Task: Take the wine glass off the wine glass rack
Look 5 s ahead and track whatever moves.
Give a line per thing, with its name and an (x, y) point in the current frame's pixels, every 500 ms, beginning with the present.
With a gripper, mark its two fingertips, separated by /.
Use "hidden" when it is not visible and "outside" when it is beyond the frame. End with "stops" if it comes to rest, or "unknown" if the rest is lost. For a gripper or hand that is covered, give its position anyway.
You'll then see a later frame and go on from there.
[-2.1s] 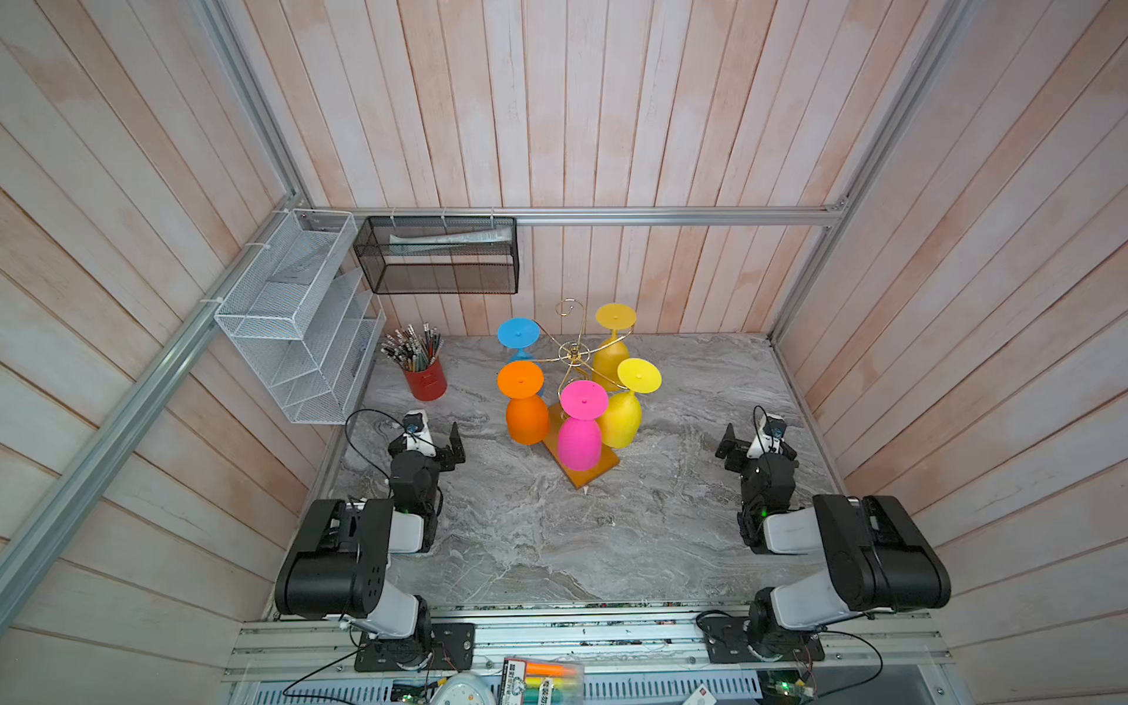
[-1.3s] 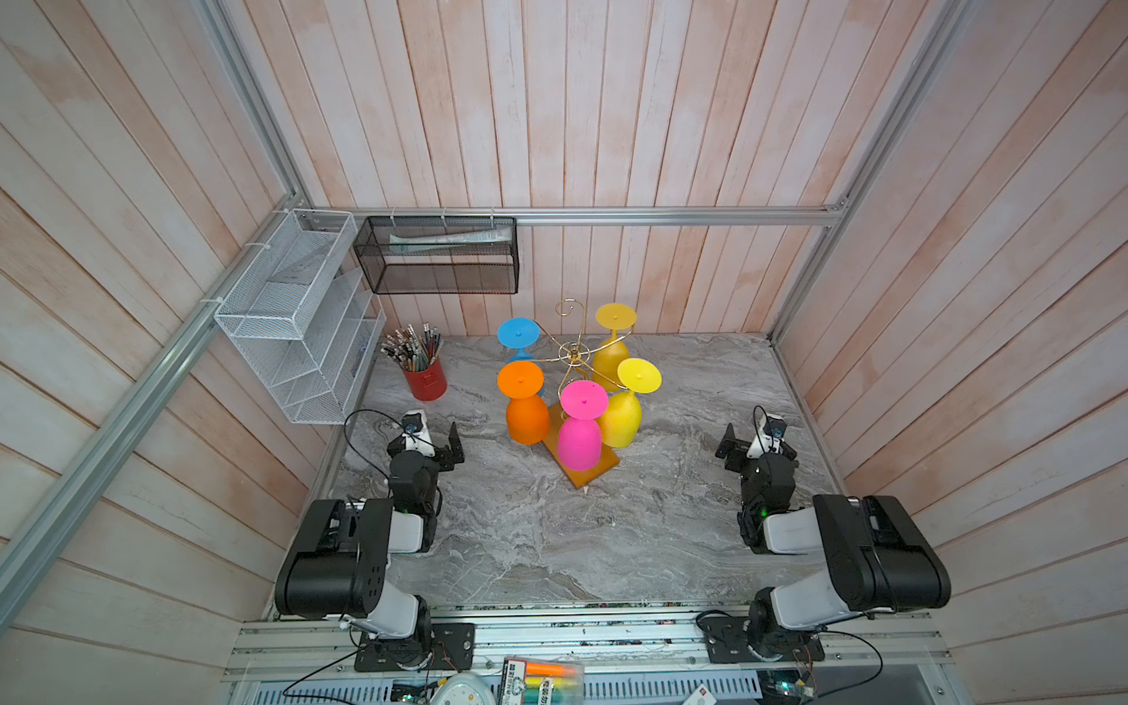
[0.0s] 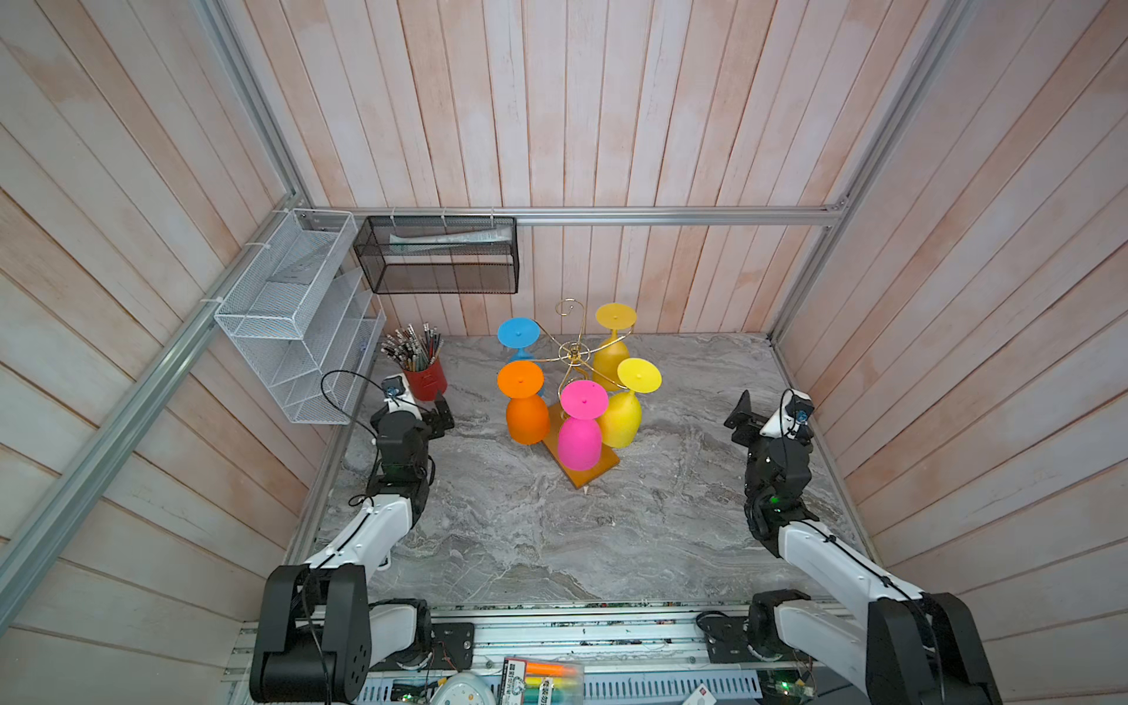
pink wine glass: (580, 430) (580, 430) (580, 430) (579, 428) (573, 415) (565, 397) (562, 392) (562, 391) (561, 390) stops
bright yellow wine glass: (626, 405) (626, 405) (626, 405) (624, 404) (613, 388) (596, 366) (592, 361) stops
gold wire rack with wooden base: (575, 398) (575, 398) (575, 398) (573, 397) (561, 387) (545, 376) stops
orange wine glass: (525, 405) (525, 405) (525, 405) (524, 405) (518, 399) (506, 390) stops
blue wine glass: (522, 358) (522, 358) (522, 358) (520, 357) (506, 355) (488, 351) stops
dark yellow wine glass: (612, 349) (612, 349) (612, 349) (609, 347) (593, 335) (567, 320) stops
robot's left gripper: (394, 403)/(438, 392) (418, 418)/(462, 406) (436, 454)/(475, 437) (437, 469)/(474, 451) (433, 469)/(470, 451) (432, 468)/(468, 450) (428, 458)/(467, 442) (427, 431)/(472, 428) (437, 420)/(483, 430) stops
robot's right gripper: (746, 393)/(790, 410) (692, 413)/(720, 428) (638, 466)/(656, 480) (608, 467)/(621, 480) (588, 446)/(597, 457) (575, 418)/(582, 428) (630, 423)/(636, 433) (663, 349)/(669, 359) (592, 346)/(598, 355) (579, 357)/(582, 362) (580, 348)/(581, 349)

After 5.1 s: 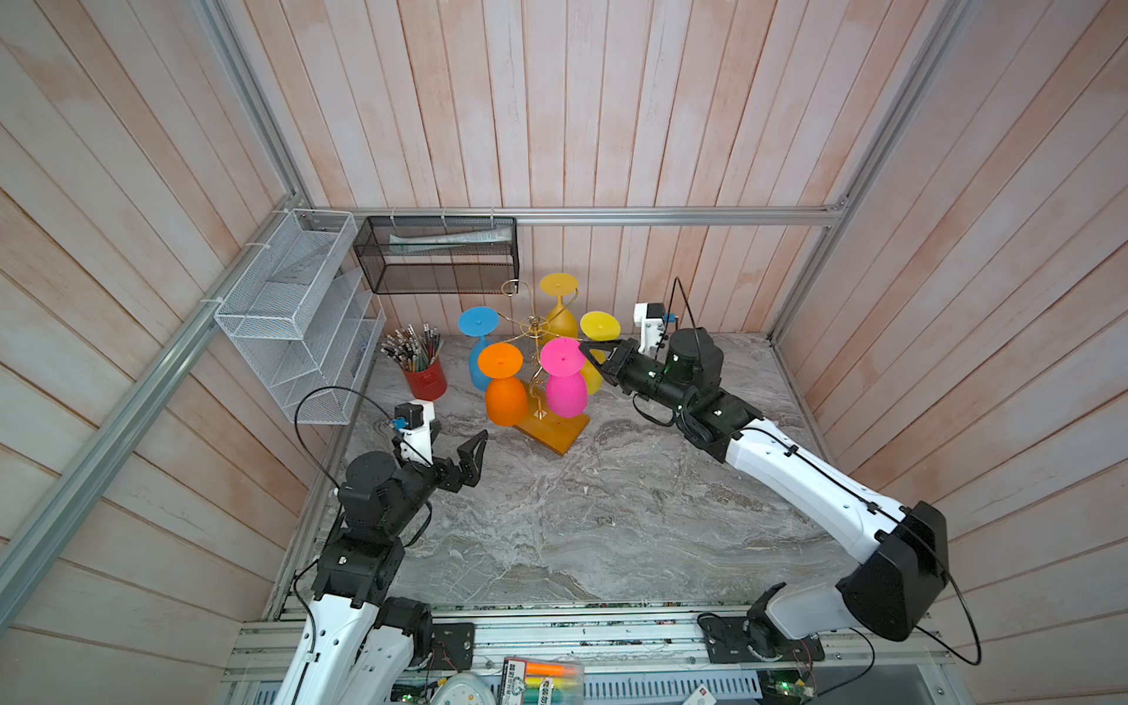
pink wine glass: (564, 381) (564, 381) (554, 371) (563, 363) (589, 369) (611, 400) (633, 434) (651, 445) (662, 446) stops
robot's left gripper: (442, 424)/(486, 434) (442, 424)/(486, 433) (442, 424)/(486, 433) (442, 425)/(486, 433) (443, 425)/(486, 434) (440, 430)/(484, 439) (429, 411)/(477, 435) (465, 392)/(503, 426) (588, 406)/(614, 452) (644, 414)/(654, 447) (670, 416)/(674, 444)
robot's right gripper: (581, 346)/(581, 346) (578, 345)/(578, 346) (563, 340)/(564, 341) (574, 323)/(575, 324) (610, 332)/(611, 333) (630, 369)/(630, 369) (650, 401)/(651, 402) (669, 409)/(670, 410) (685, 409)/(685, 409) (696, 414)/(696, 415) (695, 409)/(696, 410)

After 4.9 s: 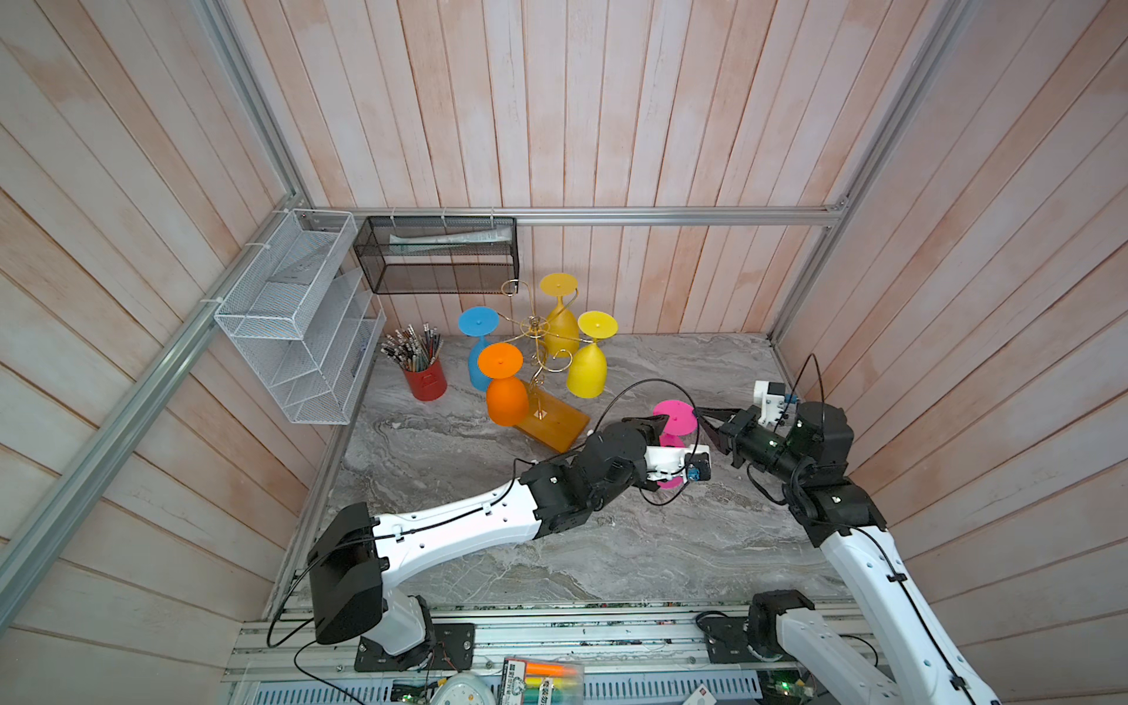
pink wine glass: (670, 448) (670, 445) (677, 453) (681, 454) (701, 458) (721, 456) (716, 437) (708, 414) (691, 384) stops
robot's left gripper: (667, 417)/(671, 445) (675, 413)/(677, 429) (680, 420)/(680, 421) (682, 420)/(682, 421) (680, 416)/(681, 417) (678, 397)/(679, 398) (661, 406)/(662, 406) (650, 395)/(651, 395) (630, 371)/(631, 371) stops
robot's right gripper: (695, 410)/(695, 411) (696, 407)/(696, 408) (697, 406)/(698, 407) (701, 406)/(701, 408) (712, 393)/(716, 408) (755, 380)/(771, 385) (788, 367)/(811, 368) (773, 386)/(794, 384) (752, 396)/(767, 392) (735, 388)/(746, 386) (712, 385)/(713, 385)

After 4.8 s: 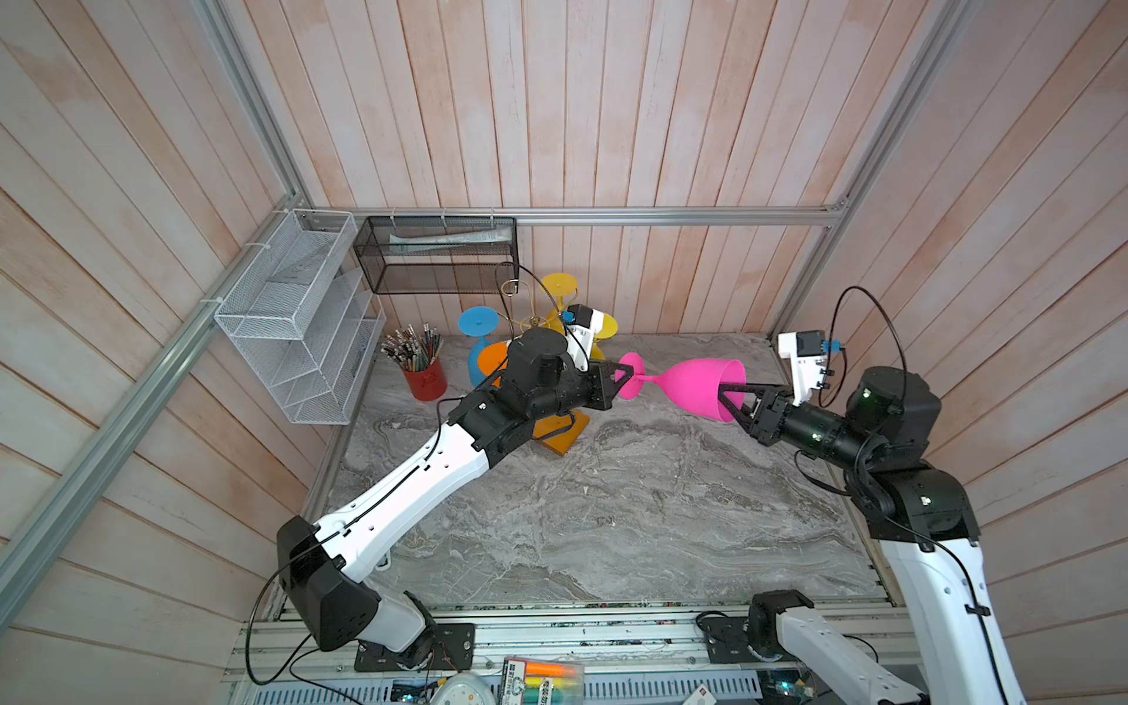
pink wine glass: (691, 386) (687, 382) (716, 340) (697, 350) (679, 358) (659, 370) stops
robot's left gripper: (631, 371)/(632, 371) (625, 365)/(630, 365) (611, 364)/(648, 374) (622, 362)/(661, 391) (548, 330)/(597, 370) (520, 333)/(569, 368) (518, 337)/(568, 370) (513, 339)/(563, 370) (488, 358)/(539, 379) (489, 369)/(536, 388) (496, 373)/(541, 395)
robot's right gripper: (714, 388)/(720, 387) (715, 381)/(715, 381) (744, 342)/(745, 342) (741, 339)/(742, 340) (699, 356)/(700, 356) (678, 364)/(680, 364) (672, 361)/(679, 361) (669, 346)/(687, 346) (689, 302)/(712, 307) (666, 313)/(675, 326) (625, 312)/(629, 326)

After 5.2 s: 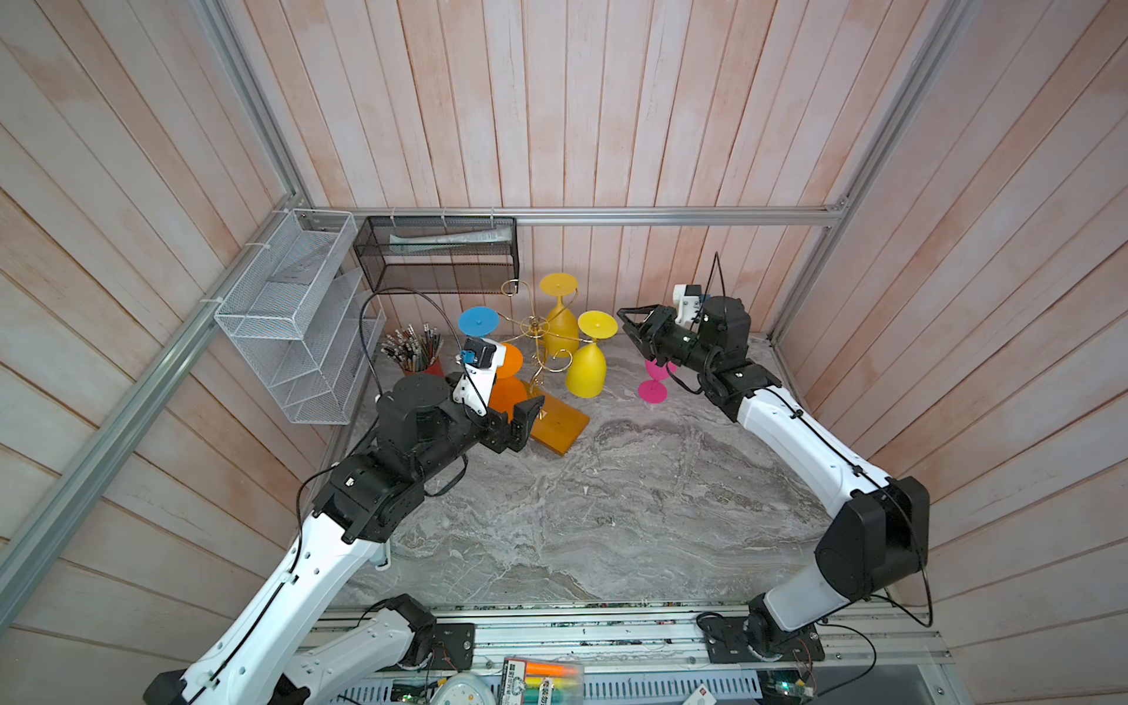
bright yellow wine glass: (589, 358) (593, 353) (597, 348) (600, 350) (596, 354) (588, 348) (597, 342) (615, 344) (636, 362) (655, 387) (664, 411)
robot's left gripper: (498, 377)/(543, 400) (501, 378)/(545, 402) (501, 379)/(545, 403) (499, 378)/(543, 403) (499, 379)/(543, 403) (498, 380)/(542, 404) (498, 381)/(542, 405) (503, 381)/(546, 405) (522, 382)/(563, 412) (590, 399)/(613, 432) (647, 406)/(658, 433)
robot's right gripper: (618, 312)/(623, 325) (603, 314)/(605, 321) (603, 314)/(603, 315) (610, 310)/(610, 311) (603, 320)/(603, 321) (589, 310)/(589, 311) (604, 303)/(604, 304) (626, 305)/(626, 306) (647, 325)/(647, 326) (665, 350)/(665, 351) (668, 381)/(668, 382)

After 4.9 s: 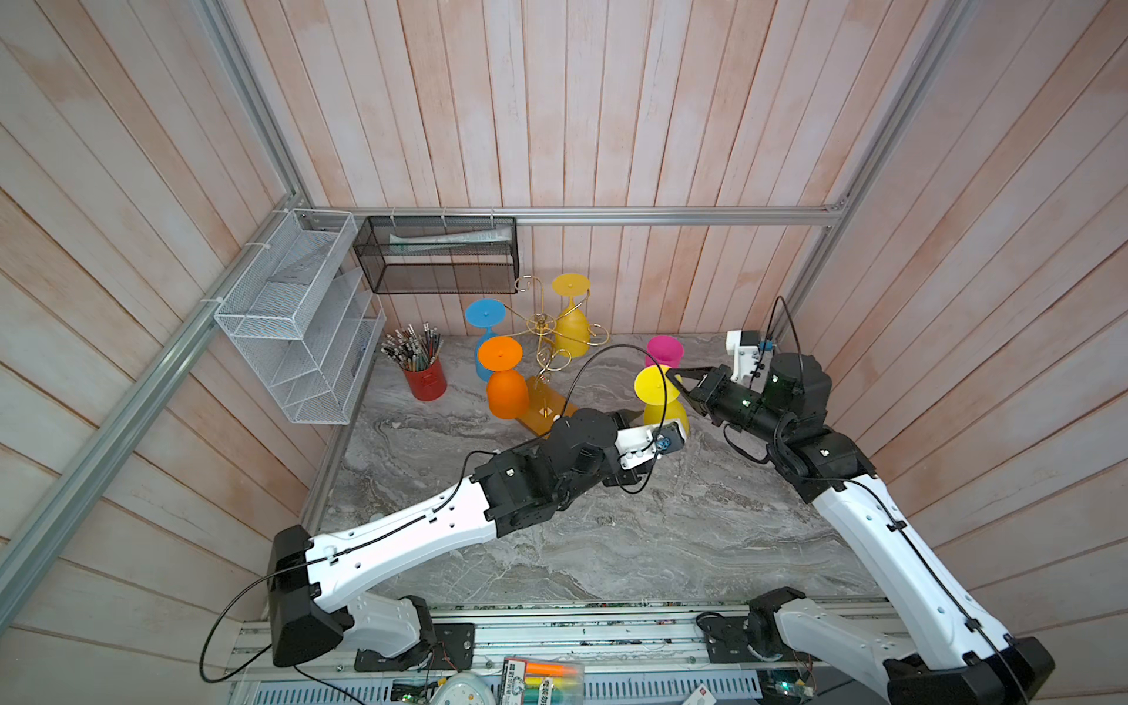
bright yellow wine glass: (663, 409) (668, 419) (673, 425) (681, 431) (682, 437) (674, 439) (658, 426) (657, 417) (652, 419) (647, 422) (668, 413)
robot's left gripper: (641, 412)/(653, 441) (665, 394)/(674, 417) (669, 400)/(673, 411) (672, 402)/(672, 405) (647, 392)/(648, 393) (615, 421)/(616, 421) (599, 424)/(600, 424) (597, 418)/(598, 418) (589, 424)/(590, 424) (588, 422)/(589, 422) (575, 424)/(601, 424)
robot's right gripper: (669, 373)/(669, 374) (676, 386)/(676, 387) (680, 383)/(680, 384) (682, 380)/(683, 385) (723, 372)/(730, 380) (733, 392)/(743, 395) (722, 419)/(732, 419) (665, 442)/(674, 439) (671, 421)/(683, 417) (658, 427)/(670, 425) (666, 417)/(667, 417)

